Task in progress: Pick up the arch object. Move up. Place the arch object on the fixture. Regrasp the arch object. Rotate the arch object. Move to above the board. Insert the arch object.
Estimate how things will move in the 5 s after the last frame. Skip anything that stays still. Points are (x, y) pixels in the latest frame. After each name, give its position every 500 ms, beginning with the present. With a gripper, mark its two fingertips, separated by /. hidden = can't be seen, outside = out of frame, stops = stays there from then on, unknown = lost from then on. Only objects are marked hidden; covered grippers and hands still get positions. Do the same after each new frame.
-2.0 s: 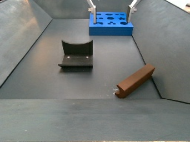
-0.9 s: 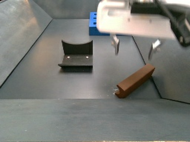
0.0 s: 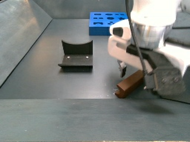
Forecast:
brown arch block: (135, 81) (136, 81) (136, 78) (137, 76) (137, 74) (139, 65) (140, 56) (148, 37) (135, 23) (117, 14) (104, 12)
gripper: (124, 77)/(147, 89) (128, 82)/(138, 88) (128, 80)/(138, 86) (128, 80)/(137, 86) (129, 76)/(139, 82) (131, 69)/(141, 75) (133, 57)/(145, 63) (139, 42)/(152, 48) (128, 28)/(141, 32) (110, 20)/(123, 22) (96, 18)/(107, 19)

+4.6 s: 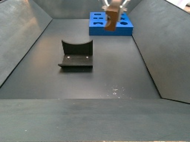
brown arch block: (113, 13) (101, 12) (89, 12) (80, 11) (76, 14) (77, 28) (77, 36) (76, 42) stops
gripper: (107, 19)/(119, 21) (94, 17)/(105, 18) (83, 15)/(94, 16) (74, 14)/(85, 14) (70, 13)/(82, 13) (72, 27)/(83, 26) (72, 45)/(82, 44) (72, 46)/(81, 46) (64, 38)/(86, 38) (61, 21)/(85, 22) (59, 1)/(84, 1)

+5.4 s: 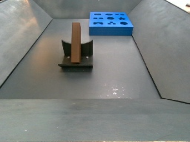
brown arch block: (76, 43) (76, 43) (76, 43) (76, 43) (76, 43) (76, 43) (76, 43) (76, 43) (77, 41) (80, 38) (90, 27)
gripper: outside outside outside outside outside outside (62, 1)/outside (64, 21)/(87, 19) (66, 35)/(87, 34) (76, 31)/(86, 30) (84, 16)/(96, 16)

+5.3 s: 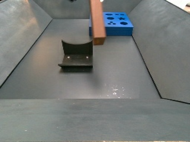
brown arch block: (97, 18) (116, 12) (123, 11) (122, 13) (121, 15) (120, 19) (118, 28) (116, 42) stops
gripper: (92, 4)/(104, 4) outside outside outside outside outside (115, 18)/(126, 18) (113, 32)/(123, 32) (113, 33)/(123, 33) (108, 33)/(127, 33) (107, 22)/(131, 22)

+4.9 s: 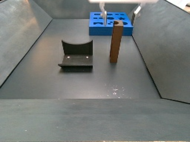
brown arch block: (116, 42) (116, 42) (116, 42) (116, 42) (116, 42) (116, 42) (116, 40) (116, 38) (115, 36) (116, 26) (116, 14)
gripper: (106, 25)/(130, 25) (108, 12)/(134, 13) (109, 11)/(134, 14) (111, 10)/(133, 15) (114, 9)/(130, 16) (117, 9)/(126, 17) (119, 11)/(124, 19) (117, 26)/(121, 36) (117, 28)/(118, 33) (116, 12)/(118, 15) outside

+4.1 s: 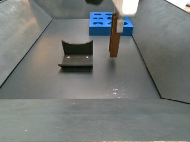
brown arch block: (115, 36) (116, 24) (116, 12) (117, 0) hidden hidden hidden hidden hidden (100, 0) (99, 0)
gripper: (116, 26)/(118, 30) (116, 8)/(118, 11) outside outside outside outside outside outside outside outside outside

